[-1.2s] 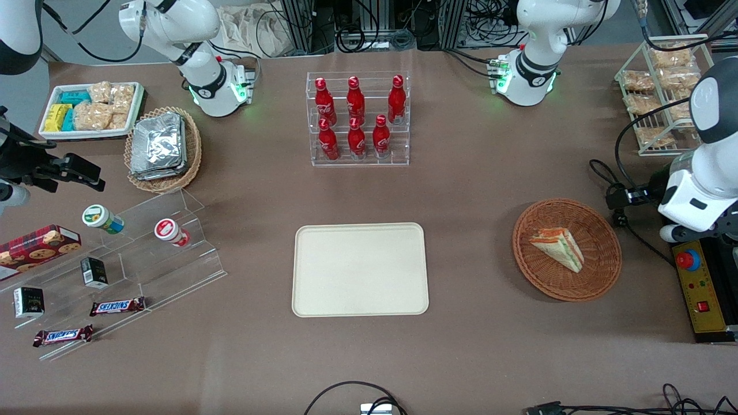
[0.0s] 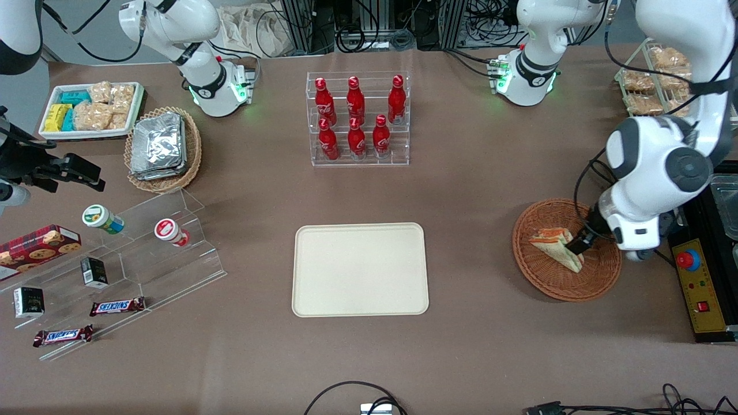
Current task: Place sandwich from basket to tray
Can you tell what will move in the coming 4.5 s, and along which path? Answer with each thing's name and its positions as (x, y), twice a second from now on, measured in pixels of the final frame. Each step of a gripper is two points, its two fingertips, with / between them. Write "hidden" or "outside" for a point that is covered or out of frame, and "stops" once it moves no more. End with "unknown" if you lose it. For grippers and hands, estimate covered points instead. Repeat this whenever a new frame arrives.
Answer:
wrapped triangular sandwich: (558, 248) (558, 248) (558, 248) (558, 247) (545, 246) (491, 251) (433, 262) (412, 270) stops
gripper: (570, 247)/(588, 221) (550, 247)/(566, 222) (551, 249)/(567, 224) (555, 245)/(562, 235) (557, 234)/(564, 229) (491, 234)/(497, 233) (416, 244)/(421, 243) (410, 258)/(416, 257) (397, 261)/(425, 258) (419, 249)/(456, 244)

